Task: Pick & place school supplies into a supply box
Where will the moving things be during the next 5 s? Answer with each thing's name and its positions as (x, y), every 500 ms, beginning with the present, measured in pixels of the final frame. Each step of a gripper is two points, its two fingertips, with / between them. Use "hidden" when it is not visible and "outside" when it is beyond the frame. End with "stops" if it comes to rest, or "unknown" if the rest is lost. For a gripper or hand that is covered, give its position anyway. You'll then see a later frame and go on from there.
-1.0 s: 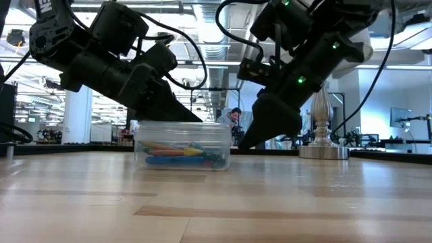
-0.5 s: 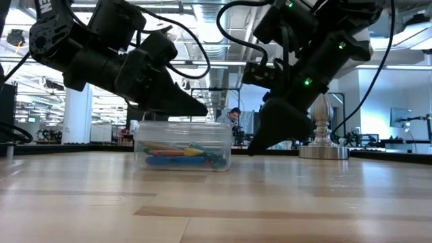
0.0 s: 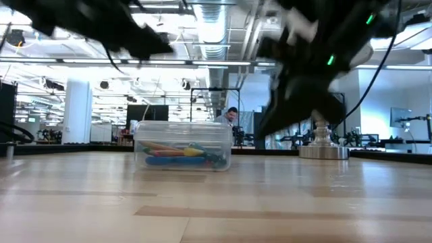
robot's left gripper: (177, 55)/(171, 51) (115, 3)/outside (108, 51)/(106, 47) (111, 41)/(107, 37) (113, 51)/(109, 48) (112, 46)/(105, 42) (112, 47)/(107, 44) (111, 59)/(105, 57) (111, 59)/(104, 56) (111, 50)/(104, 46) (113, 54)/(106, 51)
robot's right gripper: (256, 142)/(256, 138) outside (291, 27)/(288, 31) (301, 41)/(298, 44) (312, 47)/(308, 51) (339, 19)/(333, 24) (346, 42)/(341, 46) (345, 55)/(340, 58) stops

